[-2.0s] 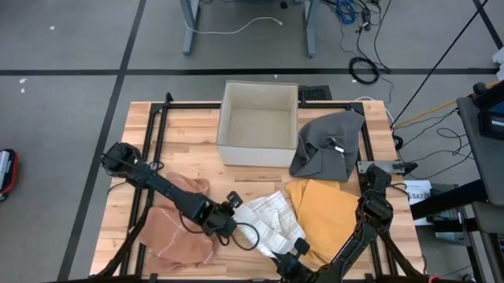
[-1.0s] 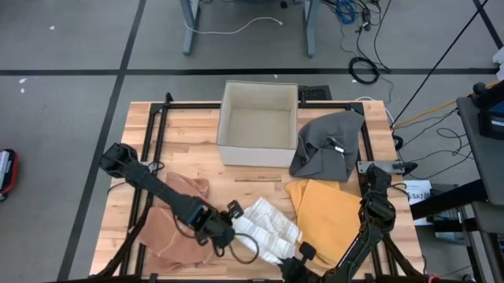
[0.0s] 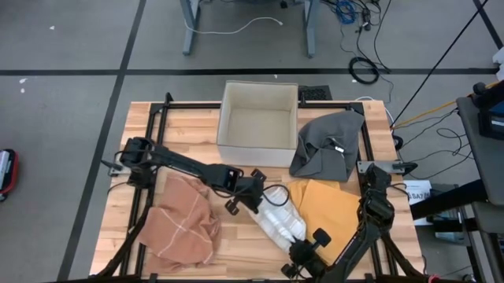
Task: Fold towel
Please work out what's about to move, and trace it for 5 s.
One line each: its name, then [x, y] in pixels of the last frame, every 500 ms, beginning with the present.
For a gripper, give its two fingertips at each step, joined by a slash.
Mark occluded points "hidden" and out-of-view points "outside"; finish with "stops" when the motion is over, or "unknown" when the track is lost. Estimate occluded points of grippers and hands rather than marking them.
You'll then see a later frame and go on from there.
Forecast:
white plaid towel: [279, 219] [281, 213] [282, 211] [281, 209] [278, 206] [278, 205] [279, 205] [277, 203] [276, 203] [269, 210] [262, 216]
robot's left gripper: [256, 193]/[255, 194] [261, 187]/[260, 188] [264, 179]/[261, 184] [263, 169]/[258, 178] [262, 166]/[258, 176] [246, 196]/[239, 205] [259, 202]/[252, 210] [260, 203]/[253, 211] [250, 197]/[244, 206] [245, 195]/[239, 204] [236, 194]/[230, 203]
robot's right gripper: [294, 239]/[295, 239] [303, 231]/[306, 228] [302, 234]/[309, 228] [300, 234]/[306, 228] [296, 235]/[302, 229] [294, 252]/[300, 245] [272, 258]/[276, 250] [270, 221]/[275, 214] [277, 221]/[283, 216] [271, 232]/[277, 226] [265, 240]/[270, 233]

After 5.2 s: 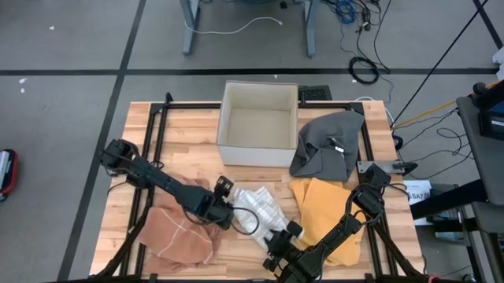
white plaid towel: [261, 216] [261, 218] [261, 219] [259, 217] [256, 214] [253, 216] [250, 217] [241, 223] [233, 226] stops
robot's left gripper: [227, 192]/[222, 201] [242, 226]/[236, 236] [256, 220]/[249, 229] [258, 223]/[251, 232] [258, 216]/[252, 225] [264, 224]/[257, 233] [244, 240]/[244, 240] [227, 245]/[227, 245] [211, 244]/[211, 245] [207, 233]/[206, 235] [208, 233]/[206, 235]
robot's right gripper: [266, 238]/[271, 231] [268, 251]/[271, 242] [291, 246]/[295, 238] [287, 240]/[291, 232] [280, 231]/[280, 231] [265, 241]/[265, 241] [257, 240]/[257, 240] [264, 249]/[265, 241] [259, 257]/[258, 248] [254, 257]/[252, 248] [250, 267]/[247, 253]

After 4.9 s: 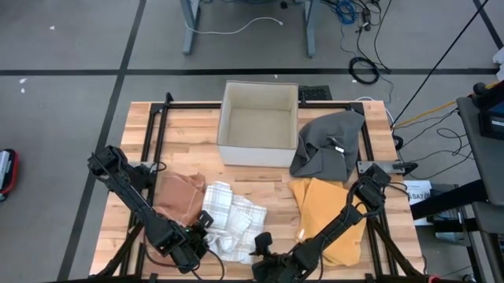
white plaid towel: [232, 224] [232, 223] [233, 221] [242, 212] [250, 204] [256, 198] [255, 201] [253, 205] stops
robot's left gripper: [208, 233]/[207, 235] [207, 235]/[201, 242] [222, 245]/[215, 255] [230, 238]/[223, 246] [234, 219]/[234, 219] [220, 219]/[220, 220] [216, 225]/[215, 231] [207, 209]/[209, 217] [233, 228]/[231, 236] [253, 213]/[250, 221] [255, 211]/[252, 217]
robot's right gripper: [252, 267]/[249, 253] [247, 262]/[245, 251] [248, 252]/[248, 252] [248, 252]/[248, 251] [268, 231]/[268, 230] [284, 225]/[284, 225] [287, 232]/[287, 232] [287, 234]/[287, 233] stops

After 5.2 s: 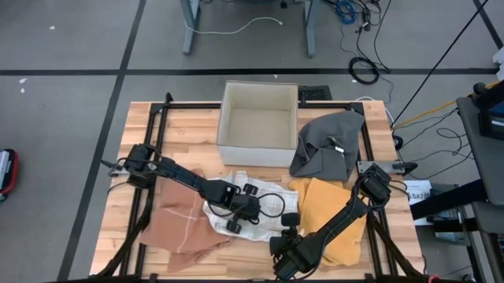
robot's left gripper: [253, 212]/[252, 213] [247, 206]/[247, 207] [220, 190]/[220, 190] [220, 190]/[220, 191] [220, 183]/[220, 192] [238, 232]/[234, 240] [271, 236]/[268, 242] [276, 240]/[272, 247] [275, 241]/[271, 248] [275, 239]/[271, 246] [276, 236]/[272, 243]
robot's right gripper: [283, 235]/[283, 234] [285, 235]/[285, 234] [287, 238]/[287, 237] [289, 239]/[289, 238] [289, 238]/[289, 238] [285, 245]/[285, 237] [294, 250]/[294, 242] [295, 253]/[295, 244] [290, 248]/[291, 240] [283, 245]/[284, 238] [282, 241]/[282, 241]

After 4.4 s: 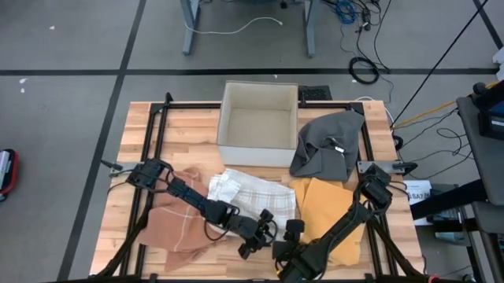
white plaid towel: [251, 207] [251, 207] [251, 207] [250, 208] [246, 211] [242, 215] [240, 211] [239, 208] [244, 217] [254, 204] [260, 167]
robot's left gripper: [276, 239]/[271, 246] [276, 238]/[272, 244] [275, 236]/[271, 242] [275, 235]/[273, 240] [257, 248]/[256, 249] [245, 254]/[245, 255] [253, 237]/[253, 237] [252, 237]/[252, 237] [238, 230]/[238, 231] [235, 182]/[235, 183] [245, 159]/[245, 160]
robot's right gripper: [284, 245]/[285, 237] [285, 240]/[285, 240] [276, 236]/[276, 236] [272, 236]/[272, 236] [282, 248]/[283, 239] [279, 252]/[278, 240] [273, 246]/[273, 236] [270, 228]/[270, 225] [271, 228]/[271, 227] [283, 202]/[283, 202] [294, 173]/[294, 172]

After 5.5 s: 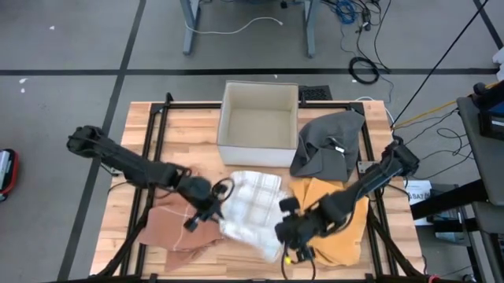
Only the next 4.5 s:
white plaid towel: [253, 212] [246, 221] [243, 224] stops
robot's left gripper: [224, 221]/[221, 224] [209, 240]/[203, 247] [203, 228]/[198, 234] [205, 239]/[199, 246] [205, 248]/[199, 255] [222, 250]/[216, 257] [231, 257]/[226, 264] [233, 258]/[228, 266] [239, 243]/[236, 251] [237, 256]/[234, 265]
robot's right gripper: [284, 238]/[283, 232] [278, 242]/[276, 231] [268, 245]/[267, 237] [260, 267]/[257, 259] [258, 272]/[256, 263] [253, 273]/[251, 264] [251, 271]/[248, 264] [245, 267]/[245, 266] [235, 238]/[235, 238] [248, 254]/[247, 251]

